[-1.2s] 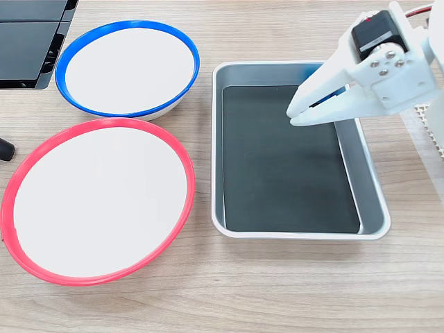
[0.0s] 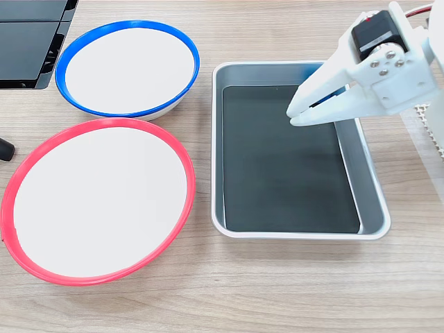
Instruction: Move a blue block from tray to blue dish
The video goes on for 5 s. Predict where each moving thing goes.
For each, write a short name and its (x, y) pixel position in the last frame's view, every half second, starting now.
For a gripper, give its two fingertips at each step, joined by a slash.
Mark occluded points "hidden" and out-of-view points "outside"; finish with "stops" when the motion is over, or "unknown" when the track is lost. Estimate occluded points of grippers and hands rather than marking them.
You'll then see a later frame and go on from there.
blue block: (319, 89) (319, 89) (319, 89) (319, 89) (317, 90) (299, 97) (299, 97) (278, 86) (257, 76) (208, 70) (151, 66)
white robot gripper: (289, 114)/(292, 123) (286, 51)/(288, 59) (345, 51)/(352, 53) (323, 74)/(332, 75) (323, 79)/(330, 81) (253, 58)/(259, 62) (310, 70)/(318, 71) (279, 72)/(296, 71) (247, 73)/(274, 71) (196, 71)/(225, 69) (140, 67)/(169, 67)

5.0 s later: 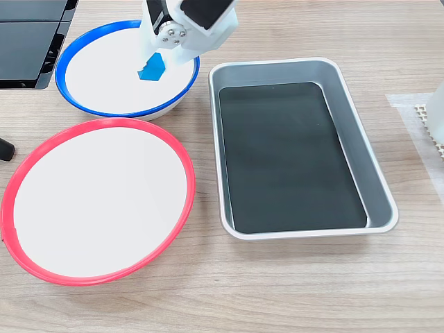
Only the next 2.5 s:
blue block: (151, 66) (120, 90) stops
white robot gripper: (140, 67)/(169, 67) (127, 28)/(142, 32) (190, 55)/(199, 61) (252, 82)/(256, 91) (284, 106)/(287, 114) (288, 110)/(291, 118)

